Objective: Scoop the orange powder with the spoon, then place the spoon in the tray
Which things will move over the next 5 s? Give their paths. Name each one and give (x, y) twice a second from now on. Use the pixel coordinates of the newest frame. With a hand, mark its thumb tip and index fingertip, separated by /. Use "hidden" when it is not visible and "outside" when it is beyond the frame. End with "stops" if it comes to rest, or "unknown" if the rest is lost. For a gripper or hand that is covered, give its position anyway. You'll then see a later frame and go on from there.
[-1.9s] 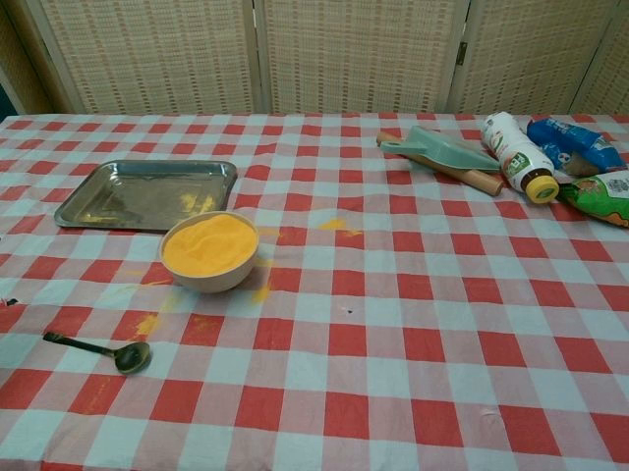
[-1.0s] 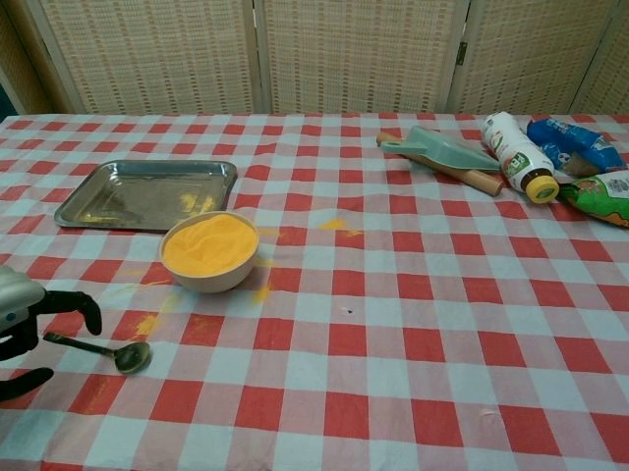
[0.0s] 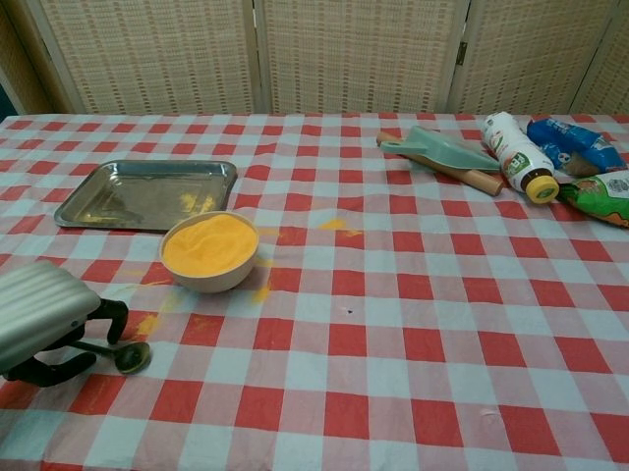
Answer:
metal spoon: (103, 351) (100, 353) (98, 347) (99, 342) (113, 310) (152, 232) (180, 211) (176, 215) (184, 232) (187, 231) (196, 227)
five-fingered robot hand: (93, 357)/(112, 341) (94, 357)/(105, 347) (89, 346)/(96, 339) (88, 340)/(93, 334) (102, 311)/(105, 304) (139, 234)/(142, 225) (167, 210)/(170, 202) (161, 210)/(165, 202) (169, 226)/(174, 217) (170, 225)/(187, 203) (167, 219)/(207, 165)

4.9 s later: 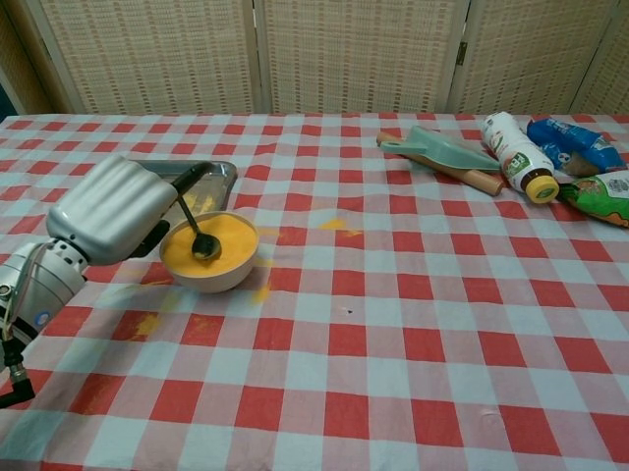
metal spoon: (196, 227) (196, 227) (196, 227) (195, 227) (193, 227) (193, 227) (193, 227) (188, 232) (182, 238) (176, 246) (176, 246)
five-fingered robot hand: (165, 225)/(208, 165) (174, 198)/(200, 167) (191, 188)/(211, 171) (185, 185)/(202, 180) (154, 186)/(171, 186) (141, 184)/(163, 181) (158, 197)/(184, 187) (148, 210)/(168, 206) (130, 227)/(144, 228) (130, 236)/(148, 235) (128, 216)/(142, 210)

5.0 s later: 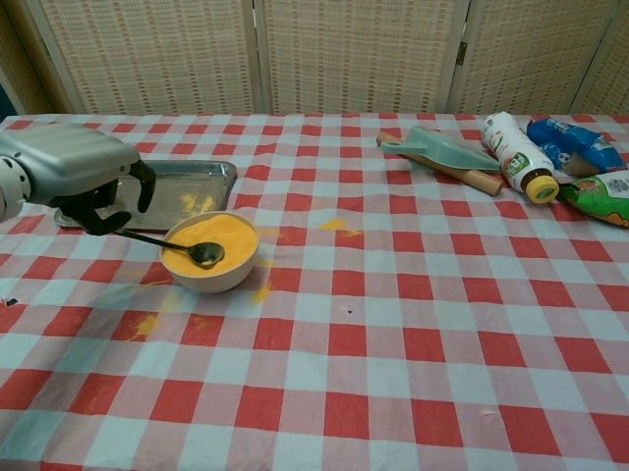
metal spoon: (176, 246) (176, 246) (176, 246) (175, 246) (175, 245) (175, 245) (173, 246) (170, 246) (164, 248) (169, 227) (182, 211)
five-fingered robot hand: (128, 216)/(142, 210) (122, 227)/(133, 225) (117, 231)/(126, 229) (114, 233)/(123, 231) (115, 234)/(128, 232) (114, 235)/(127, 233) (112, 235)/(122, 234) (110, 235)/(118, 234) (109, 235)/(116, 233) (116, 213)/(123, 210) (130, 196)/(136, 190)

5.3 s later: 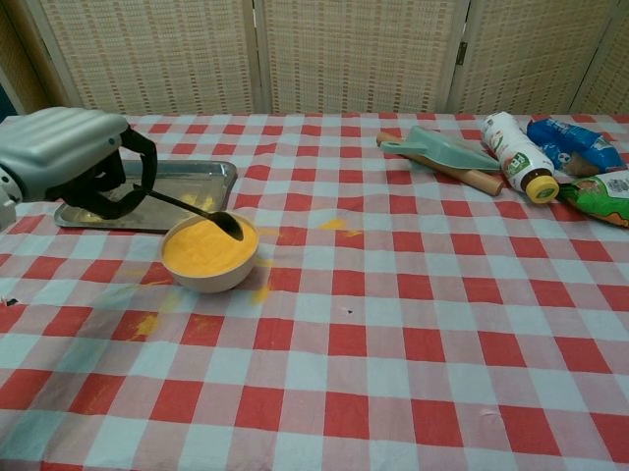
metal spoon: (195, 210) (203, 199) (201, 199) (203, 210) (185, 208) (184, 193) (181, 188) (181, 204) (152, 208) (156, 209) (168, 227)
five-fingered robot hand: (142, 193)/(146, 187) (153, 174)/(158, 168) (155, 171)/(160, 164) (157, 180)/(163, 173) (140, 181)/(145, 174) (138, 161)/(143, 154) (136, 159)/(142, 152) (135, 179)/(141, 172) (104, 183)/(110, 176) (107, 180)/(112, 174) (121, 196)/(126, 190)

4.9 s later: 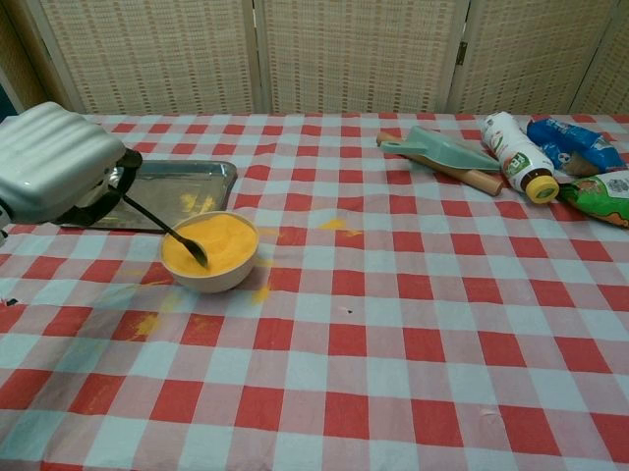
metal spoon: (165, 227) (178, 231) (189, 209) (164, 214) (169, 218) (190, 204) (204, 201) (205, 211) (196, 217) (180, 226) (180, 177)
five-fingered robot hand: (116, 196)/(122, 189) (139, 197)/(144, 190) (144, 180)/(150, 173) (117, 185)/(123, 178) (124, 191)/(130, 184) (145, 178)/(151, 172) (157, 175)/(163, 168) (161, 183)/(167, 176) (151, 188)/(157, 181) (136, 193)/(142, 186) (133, 152)/(139, 145)

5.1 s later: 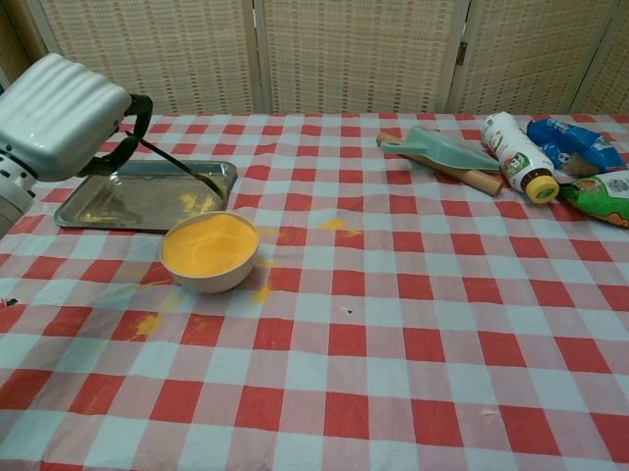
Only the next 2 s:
metal spoon: (181, 165) (164, 167) (151, 188) (150, 202) (150, 213)
five-fingered robot hand: (134, 141)/(139, 134) (116, 151)/(121, 144) (106, 177)/(111, 170) (79, 201)/(95, 165) (34, 227)/(70, 143)

